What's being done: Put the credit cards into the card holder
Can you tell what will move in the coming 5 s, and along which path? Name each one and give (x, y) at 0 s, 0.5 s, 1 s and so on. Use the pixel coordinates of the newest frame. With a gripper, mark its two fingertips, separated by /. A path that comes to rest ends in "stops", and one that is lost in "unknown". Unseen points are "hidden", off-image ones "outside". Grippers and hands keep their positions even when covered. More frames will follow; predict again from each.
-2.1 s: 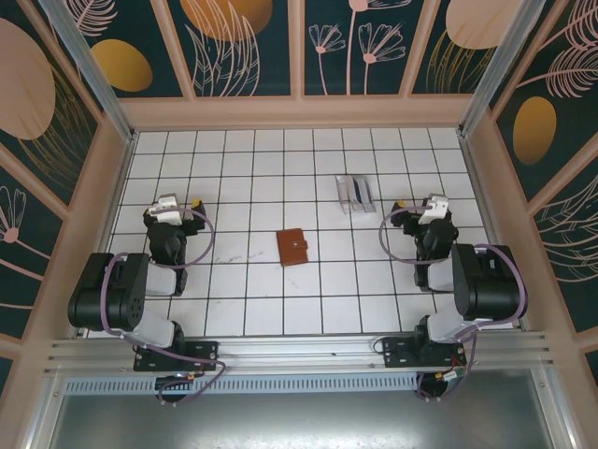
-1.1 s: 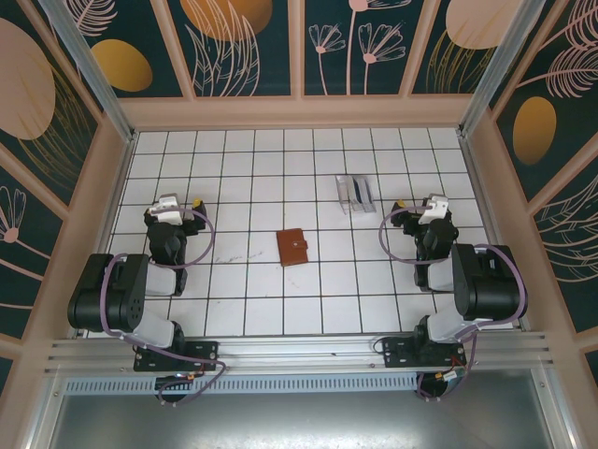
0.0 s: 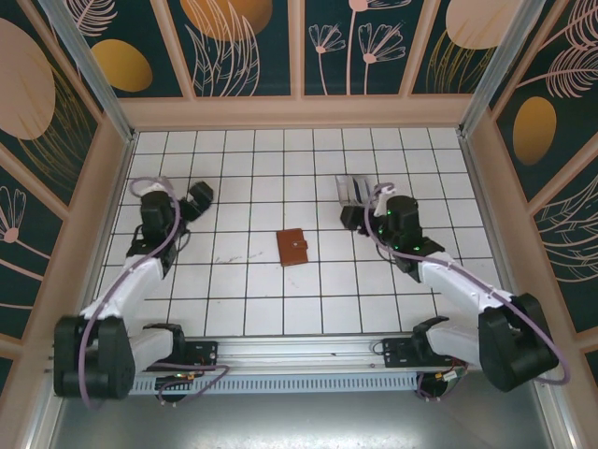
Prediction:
brown leather card holder: (292, 247) (292, 247) (292, 247) (293, 247) (294, 246) (295, 244) (296, 238) (295, 232) (301, 235) (304, 237) (300, 238)
robot's left gripper: (183, 204)/(204, 186) (262, 244)/(274, 238) (271, 251)/(278, 248) (277, 249)/(283, 245) (281, 247)/(285, 244) (283, 244)/(284, 244) (284, 236)/(284, 236) (284, 230)/(284, 230) (284, 234)/(285, 233) (278, 241)/(286, 235) (280, 239)/(288, 232)
robot's right gripper: (346, 208)/(366, 210) (314, 241)/(325, 243) (304, 255)/(310, 256) (298, 249)/(303, 250) (300, 252)/(306, 254) (302, 251)/(306, 252) (294, 230)/(307, 230) (295, 229)/(304, 229) (304, 231)/(304, 231) (313, 223)/(313, 223) (301, 222)/(301, 222)

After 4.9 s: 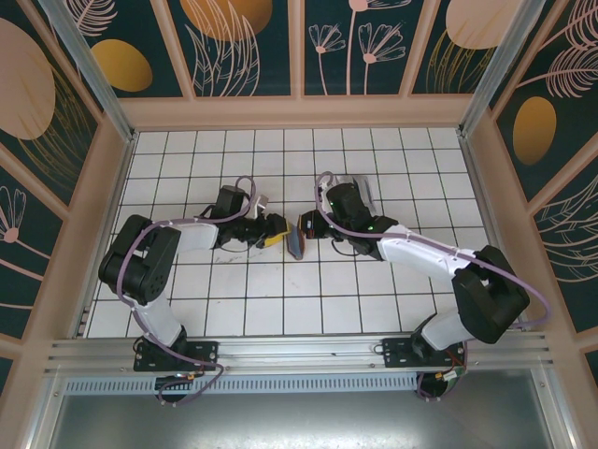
robot's left gripper: (281, 237)/(290, 230) (279, 236)/(287, 231) (280, 236)/(287, 230) (278, 233)/(286, 228) (278, 233)/(288, 227) (279, 236)/(290, 230) (278, 235)/(279, 235) (283, 233)/(284, 233) (289, 226)/(290, 226) stops
robot's right gripper: (302, 221)/(302, 221) (316, 235)/(316, 235) (323, 237)/(324, 237) (327, 238)/(327, 238) (323, 239)/(323, 239) (308, 223)/(308, 223) (308, 226)/(315, 227) (311, 228)/(326, 230) (316, 230)/(325, 233) (319, 225)/(324, 228) (321, 233)/(325, 235)

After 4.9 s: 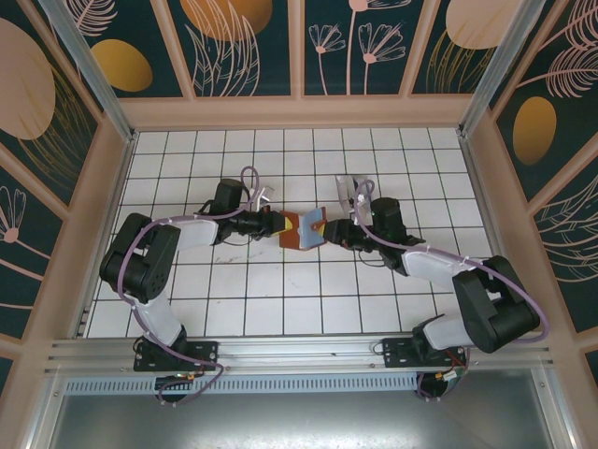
robot's right gripper: (320, 231)/(325, 233) (320, 233)/(323, 235) (316, 238)/(319, 239) (314, 238)/(321, 240) (319, 240)/(324, 242) (320, 241)/(324, 243) (319, 243)/(324, 245) (322, 237)/(327, 239) (320, 244)/(323, 245) (321, 238)/(326, 240) (321, 239)/(326, 241)

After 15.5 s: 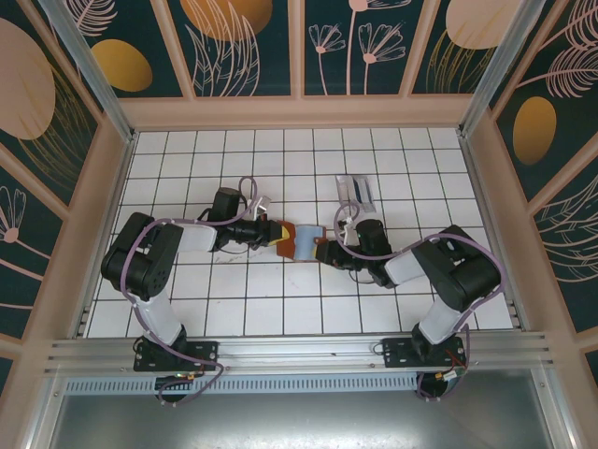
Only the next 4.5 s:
brown leather card holder: (301, 242) (302, 243) (300, 245) (297, 245) (291, 244) (286, 244) (284, 243) (288, 245) stops
robot's left gripper: (288, 236)/(288, 236) (289, 237)/(290, 237) (289, 241)/(289, 240) (289, 243)/(290, 243) (284, 242)/(290, 234) (282, 239)/(289, 230) (282, 232)/(293, 224) (279, 238)/(284, 233) (272, 240)/(279, 231) (267, 239)/(273, 230)
robot's right gripper: (313, 252)/(317, 254) (308, 250)/(315, 253) (303, 248)/(310, 250) (298, 246)/(305, 248) (294, 247)/(300, 248) (288, 248)/(295, 248) (283, 250)/(291, 248) (305, 262)/(320, 260) (297, 236)/(312, 238) (293, 227)/(305, 229)

